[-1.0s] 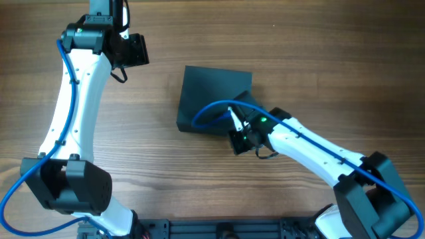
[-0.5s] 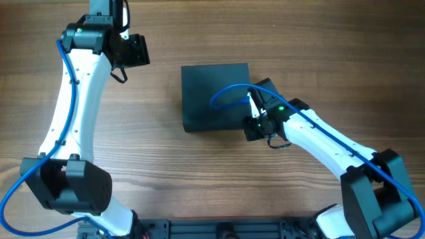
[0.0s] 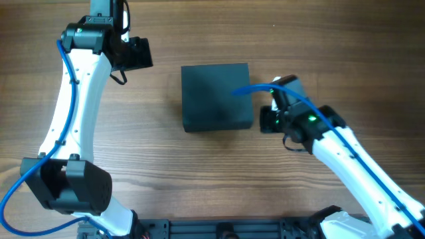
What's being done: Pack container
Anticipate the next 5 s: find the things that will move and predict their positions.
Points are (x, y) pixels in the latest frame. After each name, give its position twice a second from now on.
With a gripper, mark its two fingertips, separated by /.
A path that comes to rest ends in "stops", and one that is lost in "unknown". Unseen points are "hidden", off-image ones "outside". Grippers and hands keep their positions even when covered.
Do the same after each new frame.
robot's left gripper: (117, 64)/(147, 59) (111, 51)/(146, 45) (96, 62)/(137, 54) (91, 123)/(130, 115) (91, 137)/(130, 128) (93, 145)/(132, 136) (93, 145)/(132, 136) (94, 145)/(132, 136) (94, 145)/(132, 136) (94, 145)/(132, 136) (94, 149)/(132, 140)
robot's right gripper: (264, 117)/(274, 117) (309, 37)/(347, 42) (331, 61)/(375, 66) (305, 126)/(345, 123) (309, 130)/(349, 128) (310, 129)/(350, 128) (325, 131)/(366, 130) (304, 121)/(340, 120) (294, 128)/(330, 122) stops

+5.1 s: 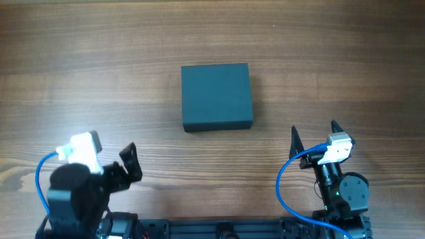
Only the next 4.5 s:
robot's left gripper: (95, 155)/(133, 146) (92, 128)/(128, 123) (109, 126)/(143, 124) (120, 127)/(153, 128) (122, 125)/(157, 131) stops

